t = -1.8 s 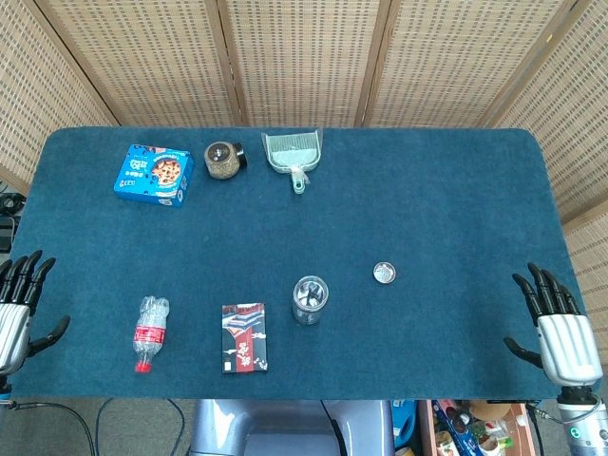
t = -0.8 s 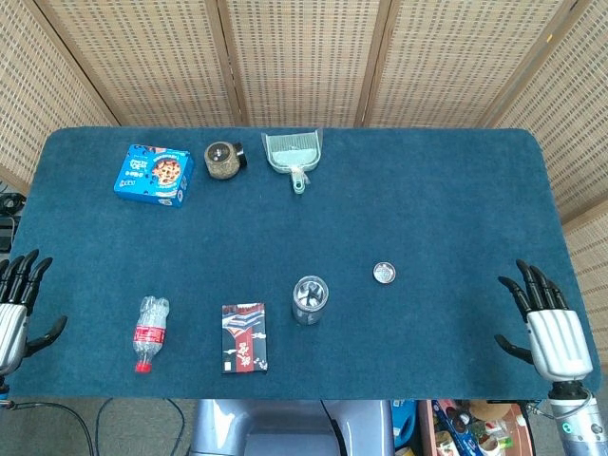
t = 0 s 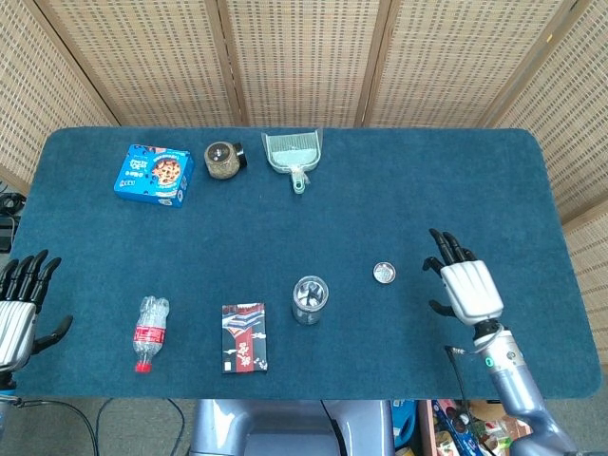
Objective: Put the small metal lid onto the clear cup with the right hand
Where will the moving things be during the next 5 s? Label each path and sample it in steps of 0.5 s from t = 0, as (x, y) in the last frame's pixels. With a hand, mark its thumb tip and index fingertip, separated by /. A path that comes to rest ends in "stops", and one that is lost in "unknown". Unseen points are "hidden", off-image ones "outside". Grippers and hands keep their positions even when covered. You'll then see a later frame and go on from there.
small round metal lid: (384, 273) (384, 273) (384, 273) (384, 273) (384, 273) (384, 273) (384, 273) (384, 273) (384, 272) (383, 271) (389, 257)
left robot hand: (71, 316)/(60, 258) (75, 317)/(66, 259) (77, 316)/(68, 258) (82, 316)/(74, 259) (83, 316)/(77, 259) stops
right robot hand: (429, 302)/(424, 268) (403, 292)/(397, 264) (393, 283)/(388, 260) (388, 276)/(384, 260) (388, 278)/(384, 261) (389, 279)/(385, 262) (388, 278)/(384, 263) (386, 276)/(383, 264) (385, 275)/(384, 266) (384, 274)/(383, 264) (391, 261)/(390, 251)

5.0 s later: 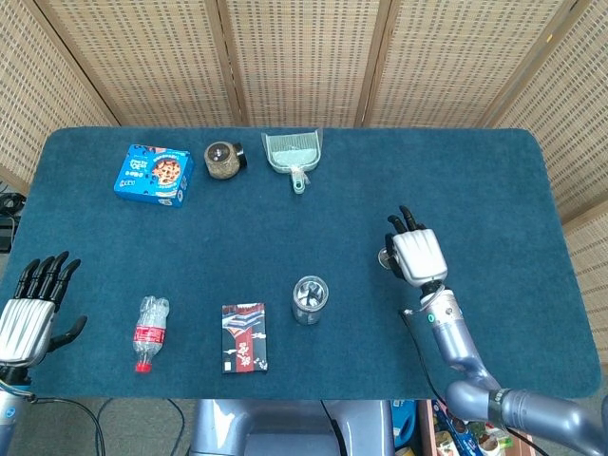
small round metal lid: (389, 257) (391, 253) (387, 261) (372, 275) (348, 286) (326, 292) (315, 295) (309, 296) (305, 296) stops
right robot hand: (391, 261)/(390, 251) (394, 256)/(393, 245) (391, 264)/(389, 253) (375, 279)/(373, 267) (352, 290)/(348, 277) (330, 295)/(325, 282) (318, 298)/(312, 285) (312, 300)/(305, 287) (308, 299)/(302, 287) (303, 298)/(297, 285) (301, 299)/(294, 284)

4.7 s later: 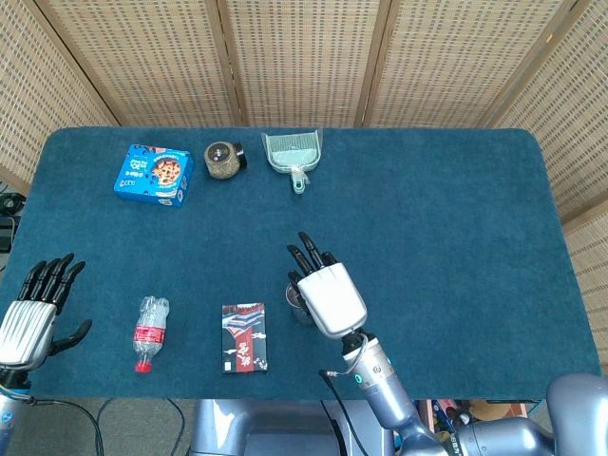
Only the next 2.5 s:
small round metal lid: (298, 294) (308, 296) stops
right robot hand: (301, 298)/(295, 285) (301, 300)/(294, 283) (305, 303)/(295, 281) (318, 300)/(306, 271) (371, 298)/(362, 256) (444, 313)/(443, 248)

